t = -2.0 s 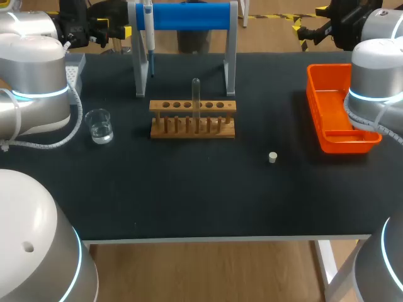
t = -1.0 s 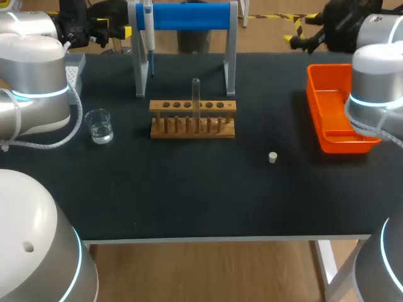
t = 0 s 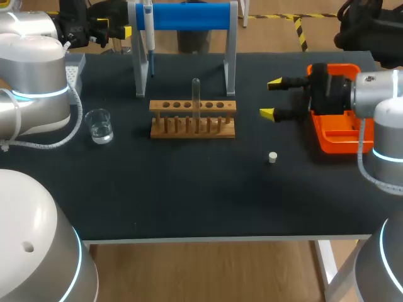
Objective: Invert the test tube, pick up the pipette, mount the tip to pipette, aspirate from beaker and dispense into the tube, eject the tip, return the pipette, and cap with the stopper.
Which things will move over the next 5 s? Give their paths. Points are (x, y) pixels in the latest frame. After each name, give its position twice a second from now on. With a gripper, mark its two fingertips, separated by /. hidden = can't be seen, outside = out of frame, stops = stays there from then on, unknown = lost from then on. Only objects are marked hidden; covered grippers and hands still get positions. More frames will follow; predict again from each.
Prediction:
robot's left gripper: (109, 22)/(129, 28) (112, 23)/(132, 30) (133, 58)/(151, 73) (139, 85)/(156, 102) stops
robot's right gripper: (259, 111)/(265, 88) (258, 111)/(265, 88) (258, 111)/(265, 88) (258, 111)/(265, 88) (256, 112)/(261, 88) (235, 106)/(233, 82) (208, 98)/(204, 77) (195, 98)/(190, 78) (190, 101)/(184, 81) (187, 96)/(186, 90) (187, 93)/(186, 88)

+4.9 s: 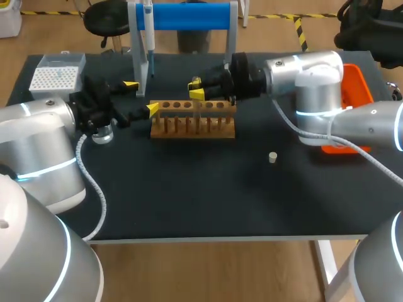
clear glass test tube: (196, 104) (196, 97) (196, 90) (198, 84) (201, 86) (205, 89) (211, 93) (216, 96) stops
robot's right gripper: (187, 94)/(186, 89) (187, 86)/(185, 81) (186, 78)/(185, 73) (189, 71)/(188, 66) (191, 71)/(190, 66) (198, 68)/(198, 65) (203, 63)/(203, 65) (204, 73)/(204, 77) stops

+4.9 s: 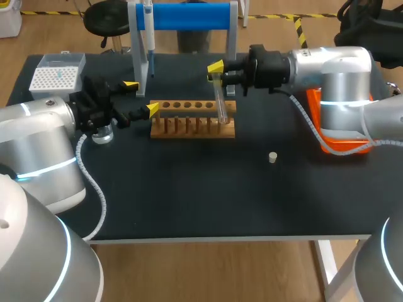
robot's left gripper: (140, 86)/(157, 104) (147, 77)/(164, 99) (155, 70)/(166, 102) (163, 62)/(170, 98) (174, 66)/(177, 98) (181, 71)/(180, 101) (200, 81)/(197, 109) (217, 86)/(215, 114) (227, 81)/(222, 108) (227, 84)/(224, 110) (227, 88)/(225, 106)

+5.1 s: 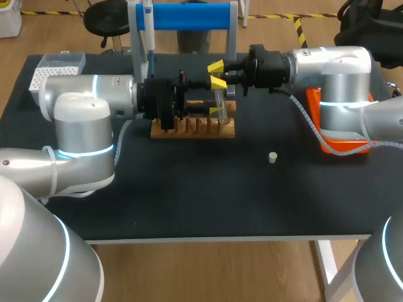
robot's right gripper: (206, 71)/(205, 77) (206, 71)/(205, 77) (206, 69)/(205, 78) (206, 60)/(205, 87) (214, 59)/(212, 82) (246, 73)/(245, 82) (244, 100)/(247, 92) (237, 114)/(245, 93) (226, 116)/(239, 96) (222, 115)/(235, 96) (216, 117)/(229, 98)

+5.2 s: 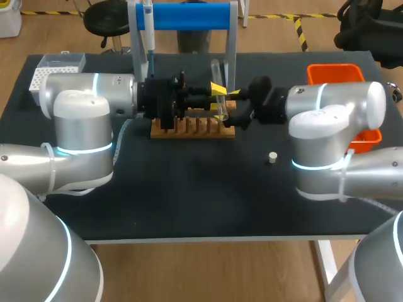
clear glass test tube: (219, 91) (219, 91) (219, 91) (219, 91) (216, 91) (209, 83) (208, 79) (206, 76) (203, 73) stops
robot's left gripper: (227, 95)/(226, 101) (227, 95)/(226, 101) (227, 95)/(226, 101) (226, 95)/(226, 101) (223, 92)/(222, 99) (211, 78)/(212, 86) (215, 69)/(216, 76) (215, 70)/(215, 76) (209, 64)/(209, 71) stops

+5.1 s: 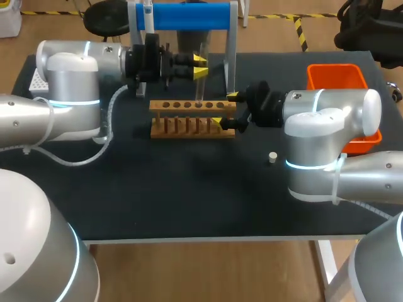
clear glass test tube: (202, 72) (202, 75) (201, 77) (200, 79) (200, 81) (200, 85) (199, 89) (199, 92) (198, 96) stops
robot's left gripper: (208, 63)/(208, 69) (207, 66)/(208, 71) (207, 67)/(207, 72) (206, 69)/(206, 74) (206, 72)/(206, 77) (206, 77)/(206, 82) (205, 80)/(205, 85) (204, 84)/(204, 88) (203, 86)/(203, 91) (203, 88)/(203, 92) (200, 80)/(202, 98)

